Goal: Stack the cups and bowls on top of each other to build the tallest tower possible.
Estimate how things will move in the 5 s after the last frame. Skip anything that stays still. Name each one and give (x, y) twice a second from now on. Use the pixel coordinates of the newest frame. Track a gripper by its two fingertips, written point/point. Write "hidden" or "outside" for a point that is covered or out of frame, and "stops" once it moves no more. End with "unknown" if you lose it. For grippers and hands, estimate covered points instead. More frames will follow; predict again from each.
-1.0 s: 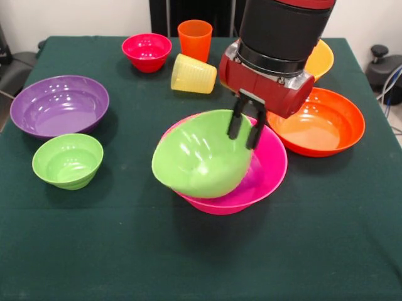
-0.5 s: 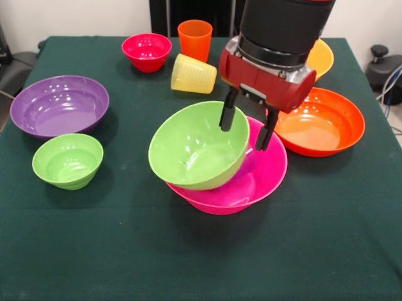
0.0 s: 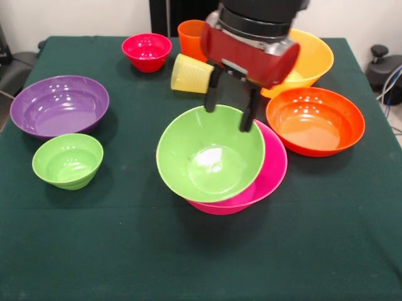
red and black robot gripper: (209, 111)/(244, 130) (171, 118)/(202, 139) (176, 131)/(206, 151) (172, 139)/(200, 159) (153, 134)/(178, 154) (144, 122)/(168, 141) (163, 117)/(190, 136) (186, 104)/(213, 122) (188, 79)/(216, 96) (186, 61)/(211, 77) (186, 61)/(212, 77)

